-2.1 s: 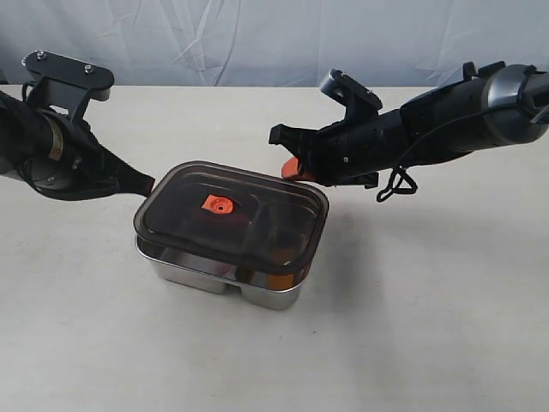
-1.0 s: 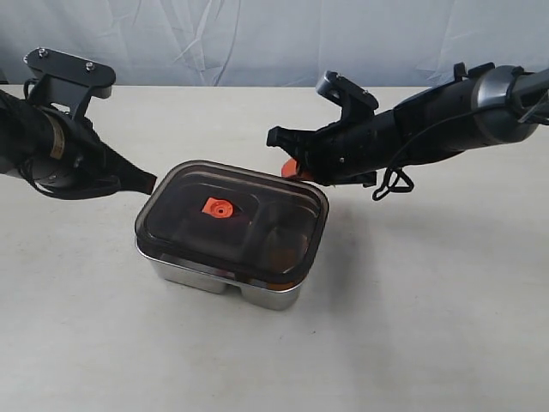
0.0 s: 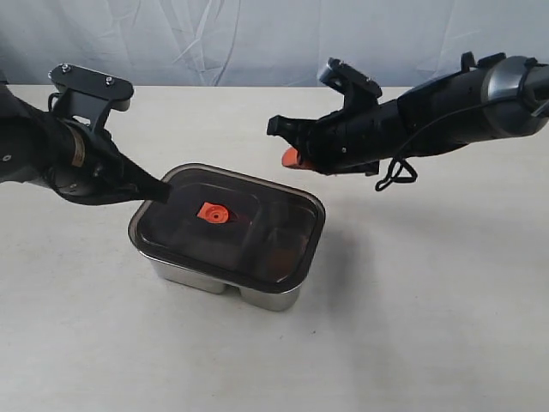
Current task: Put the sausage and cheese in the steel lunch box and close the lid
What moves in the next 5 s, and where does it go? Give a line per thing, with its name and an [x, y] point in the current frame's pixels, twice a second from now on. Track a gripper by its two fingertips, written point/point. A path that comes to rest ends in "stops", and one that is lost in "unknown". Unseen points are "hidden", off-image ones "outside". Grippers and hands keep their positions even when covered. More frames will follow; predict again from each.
robot's left gripper: [129, 185]/[130, 185] [154, 208]/[154, 208] [161, 213]/[162, 213] [161, 216]/[161, 216] [166, 215]/[167, 215] [181, 195]/[181, 195] [185, 186]/[186, 186] [197, 167]/[198, 167] [202, 180]/[202, 180] [202, 177]/[203, 177] [177, 94]/[177, 94]
robot's right gripper: [287, 162]/[287, 162] [283, 192]/[283, 192] [283, 194]/[283, 194] [280, 206]/[280, 206] [280, 207]/[280, 207] [280, 208]/[280, 208] [280, 208]/[280, 208] [285, 188]/[285, 188] [284, 191]/[284, 191] [271, 208]/[271, 208] [290, 172]/[290, 172]

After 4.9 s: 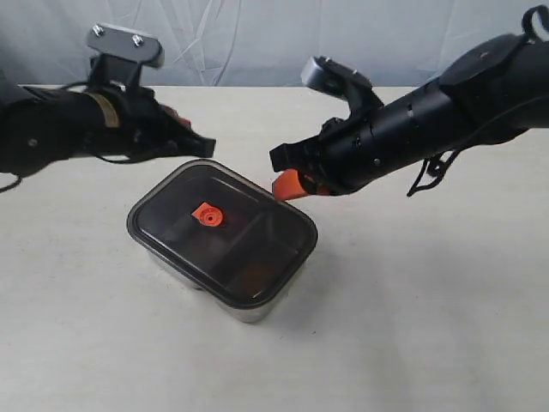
robot's left gripper: [190, 128]/[191, 128] [104, 73]/[104, 73] outside outside outside outside outside outside outside [6, 281]/[6, 282] outside
robot's right gripper: [277, 190]/[277, 190] [335, 163]/[335, 163] [412, 210]/[412, 210] [488, 147]/[488, 147] outside outside stops

